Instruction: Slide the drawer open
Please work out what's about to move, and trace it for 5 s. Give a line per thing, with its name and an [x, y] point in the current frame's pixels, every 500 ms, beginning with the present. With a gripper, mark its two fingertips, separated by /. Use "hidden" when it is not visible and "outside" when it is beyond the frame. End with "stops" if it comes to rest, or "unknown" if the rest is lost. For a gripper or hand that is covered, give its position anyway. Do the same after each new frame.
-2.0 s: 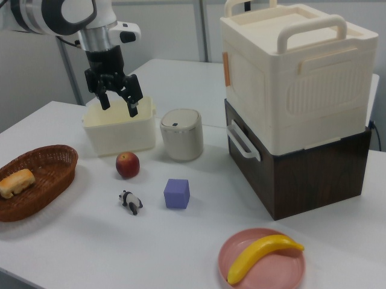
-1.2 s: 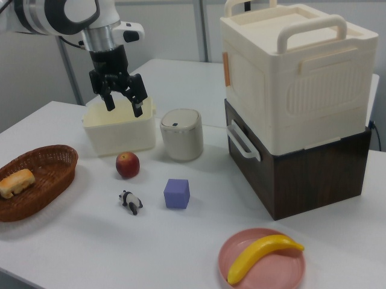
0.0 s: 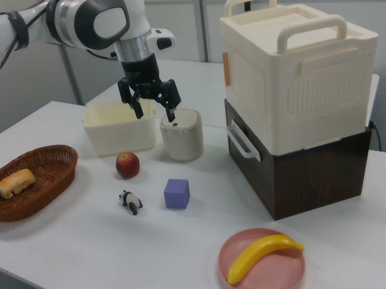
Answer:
gripper: [172, 121]/[143, 118] [188, 124]/[154, 129] [217, 130]/[186, 139] [231, 133]/[199, 142] [235, 135]/[204, 145] [240, 138]/[211, 149] [244, 141]/[215, 152] stops

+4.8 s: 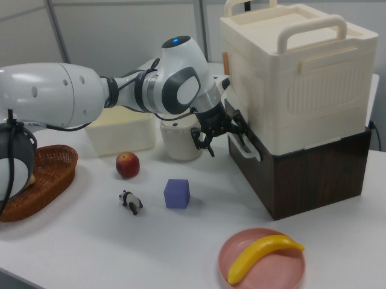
gripper: [244, 144]/[216, 155] [244, 143]/[216, 154] [244, 143]/[216, 154] [243, 140]/[218, 149] [244, 141]/[219, 151] [242, 145]/[225, 152] [241, 146]/[227, 151] [240, 146]/[228, 151] [239, 146]/[230, 150] stops

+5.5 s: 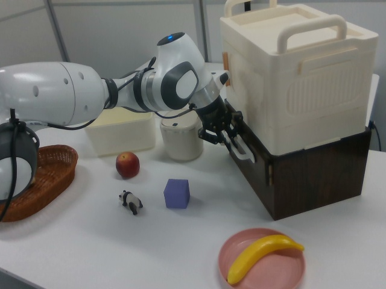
dark wooden drawer with white handle: [247, 144] [243, 146] [240, 147] [237, 148] [235, 149] [232, 150] stops
gripper: [237, 147]/[232, 149] [236, 148]/[231, 150] [227, 149]/[222, 152] [220, 149]/[215, 152] [212, 149]/[207, 151] [209, 147]/[204, 150] [206, 148]/[201, 150] [205, 148]/[200, 150] [172, 155]/[157, 159] [152, 143]/[124, 145] [155, 124]/[131, 117]

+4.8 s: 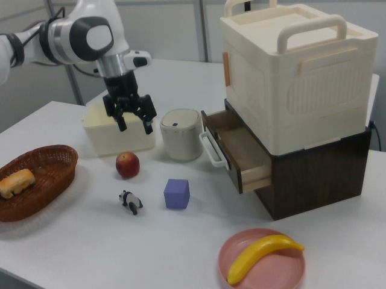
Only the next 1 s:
gripper: [150, 133]/[126, 131] [148, 119]/[126, 111] [146, 118]/[125, 110]

